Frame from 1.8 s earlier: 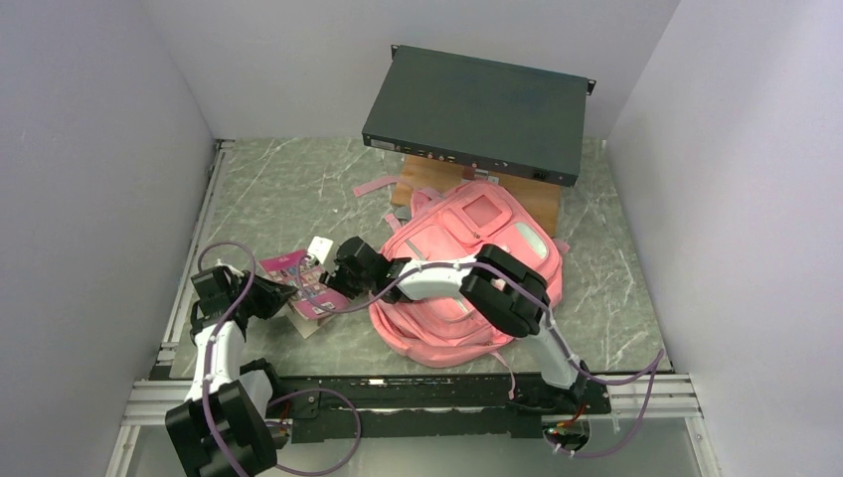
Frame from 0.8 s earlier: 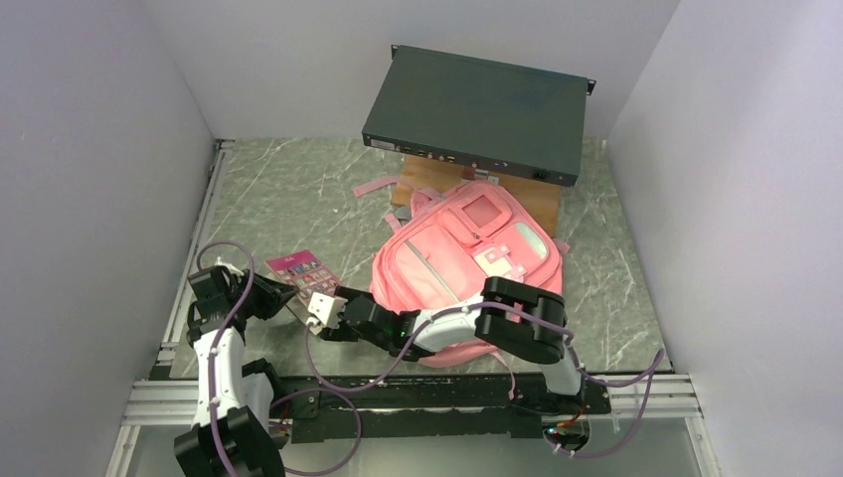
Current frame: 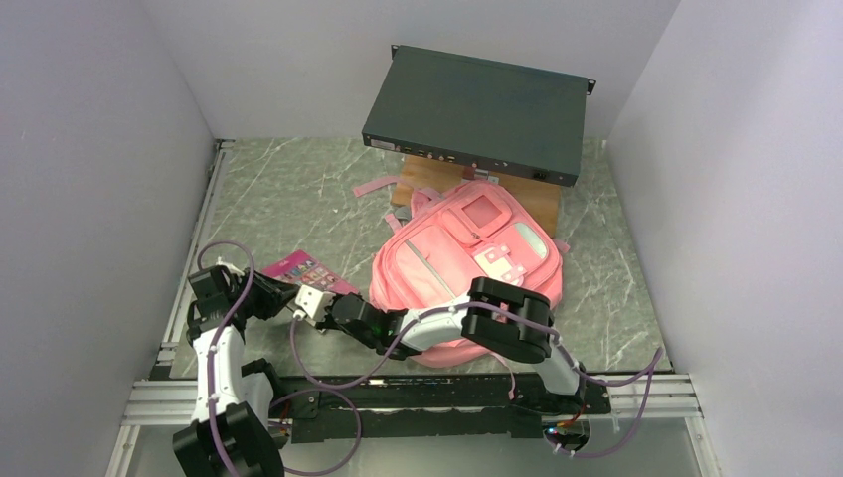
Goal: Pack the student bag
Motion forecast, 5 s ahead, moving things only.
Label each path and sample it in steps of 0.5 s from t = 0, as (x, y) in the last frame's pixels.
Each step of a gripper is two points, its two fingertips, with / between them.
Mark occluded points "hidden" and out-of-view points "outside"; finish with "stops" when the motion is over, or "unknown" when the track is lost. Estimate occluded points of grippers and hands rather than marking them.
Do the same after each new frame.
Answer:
pink paperback book: (311, 283) (310, 262) (318, 252) (326, 243) (330, 260) (344, 266) (341, 261) (372, 264) (388, 262) (393, 256) (399, 250)
robot's left gripper: (295, 292)/(298, 287) (277, 262)/(296, 246) (292, 256)/(309, 244) (330, 266)/(340, 245) (326, 263)/(336, 239) (326, 266)/(335, 248) (328, 256)/(328, 256) (356, 254)/(356, 254) (400, 294)/(400, 294) (392, 274)/(398, 299) (359, 252)/(375, 267)
robot's right gripper: (325, 300)/(326, 296) (339, 268)/(340, 267) (349, 242)/(350, 242) (351, 258)/(352, 257) (355, 274)/(356, 273) (354, 290)/(355, 289) (356, 308)/(370, 276) (402, 293)/(430, 256) (423, 289)/(427, 272) (425, 283)/(425, 283) (428, 235)/(428, 235)

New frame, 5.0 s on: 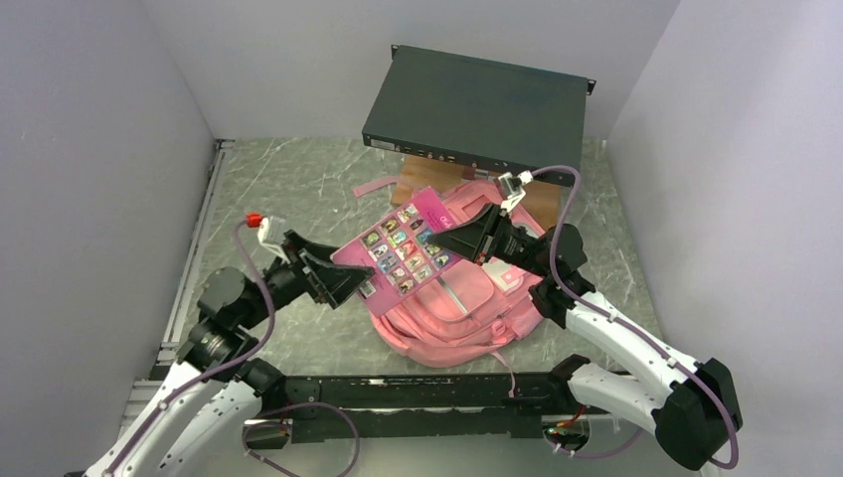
pink paperback book: (399, 250) (408, 232) (404, 226) (398, 230) (284, 216) (276, 234) (294, 242) (314, 255) (331, 275) (348, 289) (384, 284)
robot's left gripper: (358, 252)/(374, 267) (370, 256)/(380, 265) (363, 259)/(377, 265) (377, 259)/(377, 259) (277, 249)/(277, 249) (271, 265)/(271, 265) (291, 269)/(291, 269) (323, 283)/(323, 283) (341, 303)/(341, 303) (335, 309)/(335, 309) (378, 309)/(378, 309)
robot's right gripper: (428, 236)/(428, 236) (437, 222)/(437, 222) (433, 214)/(433, 214) (430, 229)/(429, 229) (402, 300)/(420, 283) (398, 324)/(413, 305) (413, 304)/(414, 303) (433, 264)/(434, 264) (432, 263)/(433, 262) stops

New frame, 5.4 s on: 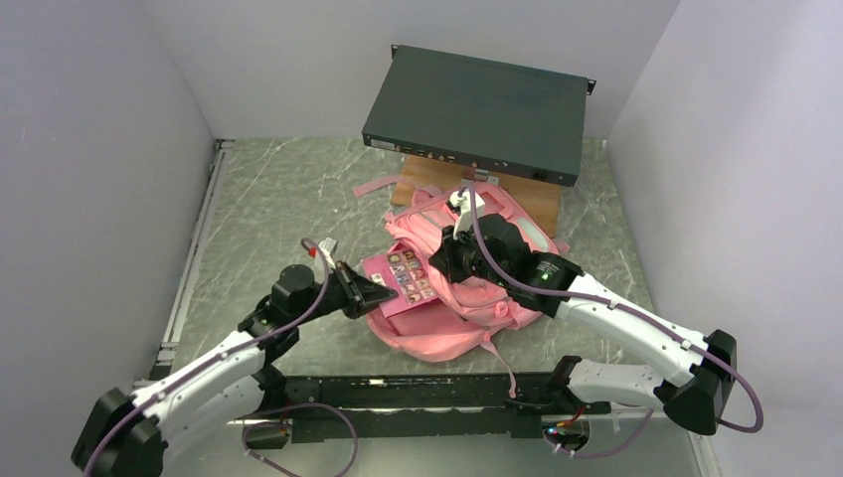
pink backpack: (464, 271) (464, 271) (464, 271) (465, 272) (465, 273) (460, 275) (437, 272) (378, 259) (366, 256) stops
robot's left gripper: (396, 293)/(396, 293) (445, 272)/(445, 272) (443, 284)/(455, 264) (412, 305)/(432, 297) (352, 293)/(380, 288) (388, 304)/(388, 304) (356, 314)/(356, 314) (338, 325)/(338, 325) (365, 327)/(366, 327) (346, 320)/(370, 319) (336, 291)/(369, 298)
robot's right gripper: (432, 258)/(433, 257) (431, 260)/(432, 260) (436, 262)/(436, 262) (440, 270)/(441, 270) (431, 289)/(460, 271) (506, 266)/(544, 276) (467, 283)/(497, 289) (371, 227)/(403, 217) (396, 264)/(430, 248) (439, 261)/(469, 262) (449, 252)/(462, 258)

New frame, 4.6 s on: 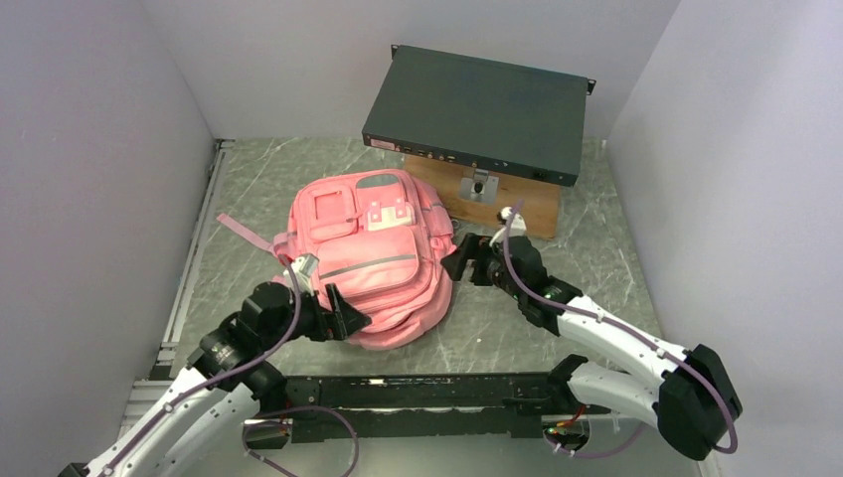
robot's left gripper: (344, 318)/(369, 318) (337, 291)/(369, 298) (351, 298)/(380, 305) (364, 305)/(390, 309) stops
robot's right gripper: (441, 261)/(471, 263) (448, 252)/(462, 258) (449, 250)/(457, 253) (450, 250)/(451, 250) (452, 254)/(453, 254) (441, 263)/(452, 261) (441, 248)/(447, 247) (443, 257)/(453, 257) (442, 261)/(448, 261) (444, 269)/(450, 269) (441, 273)/(448, 273)

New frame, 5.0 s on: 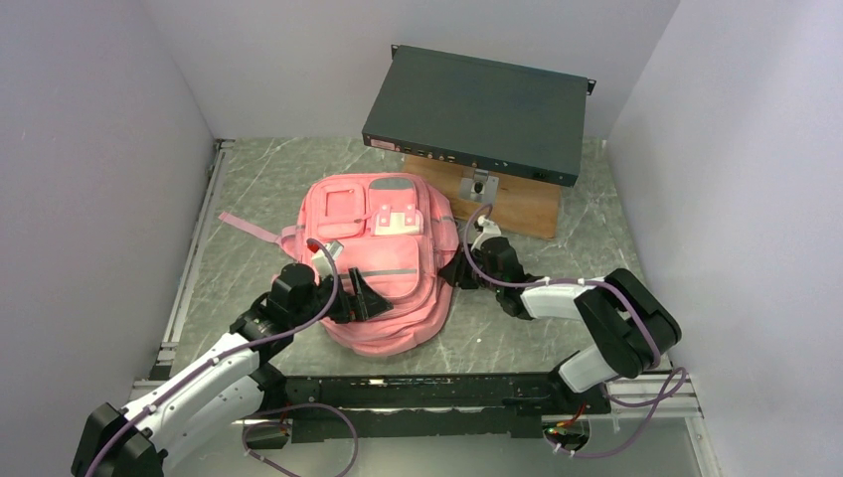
pink backpack: (375, 264) (376, 263) (380, 261) (391, 261) stops
robot's left gripper: (368, 306)/(391, 304) (370, 307)/(391, 304) (366, 305)/(386, 298) (350, 292)/(376, 288) (339, 300)/(363, 302) (396, 321)/(404, 322) (406, 317)/(414, 317) (414, 318)/(418, 318) (411, 321)/(411, 321) (410, 331)/(410, 331) (396, 339)/(396, 339)
robot's right gripper: (439, 272)/(448, 272) (444, 270)/(445, 270) (440, 278)/(441, 278) (424, 313)/(425, 313) (413, 324)/(414, 323) (410, 327)/(410, 326) (411, 326)/(411, 325) (413, 327)/(413, 326) (416, 326)/(427, 311) (422, 325)/(437, 332) (422, 325)/(422, 325)

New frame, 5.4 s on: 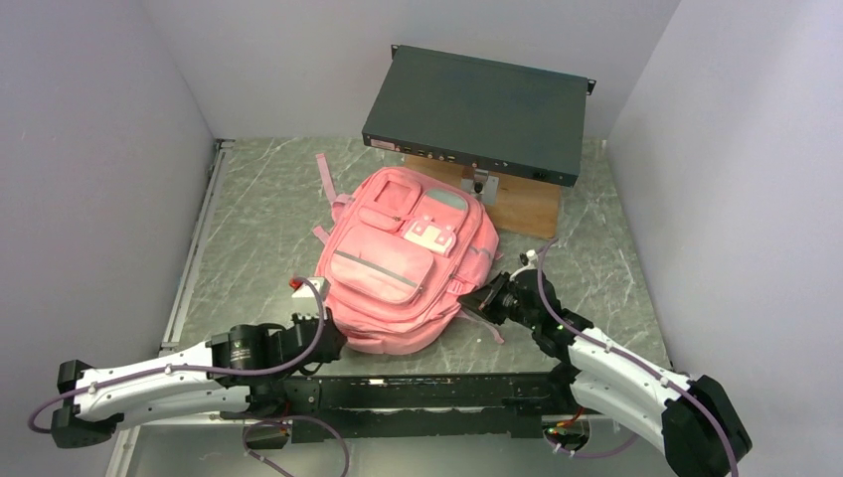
robot's left gripper: (345, 337)/(345, 337) (421, 330)/(445, 343) (439, 311)/(456, 326) (435, 314)/(441, 321) (434, 318)/(434, 318) (419, 325)/(419, 325) (383, 337)/(383, 337) (388, 337)/(388, 337) (354, 334)/(379, 337) (331, 320)/(359, 320) (385, 340)/(404, 351)
robot's right gripper: (461, 298)/(461, 299) (460, 300)/(460, 300) (459, 300)/(459, 300) (458, 300)/(459, 301) (458, 300)/(458, 301) (458, 300)/(458, 300) (466, 300)/(467, 301) (438, 312)/(452, 301) (410, 355)/(425, 321) (406, 326)/(410, 311) (409, 308)/(409, 307)

